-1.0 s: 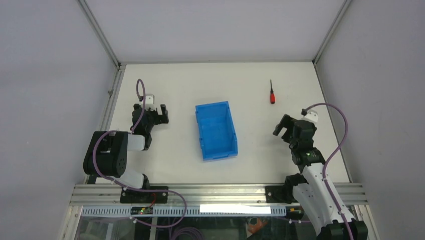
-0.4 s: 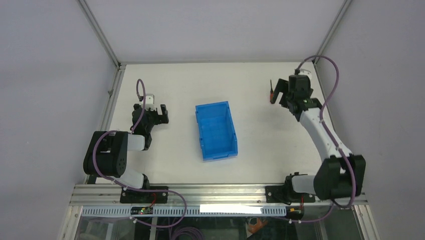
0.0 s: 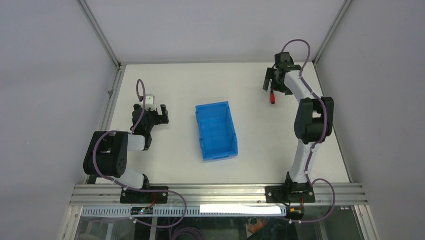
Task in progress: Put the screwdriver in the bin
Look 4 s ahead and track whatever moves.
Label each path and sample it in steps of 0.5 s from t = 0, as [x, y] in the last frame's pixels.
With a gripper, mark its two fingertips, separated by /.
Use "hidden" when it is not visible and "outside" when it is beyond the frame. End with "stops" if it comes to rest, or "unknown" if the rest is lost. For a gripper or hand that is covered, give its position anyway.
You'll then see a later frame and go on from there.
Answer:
red-handled screwdriver: [272, 92] [272, 92] [275, 87] [252, 82] hidden [214, 135] stops
robot's right gripper: [268, 90]/[285, 93] [270, 98]/[276, 99] [275, 94]/[277, 94] [255, 90]/[258, 90] [219, 122]/[222, 121] [217, 141]/[220, 140] [214, 139]/[223, 135] [234, 100]/[254, 99] [283, 95]/[303, 100]

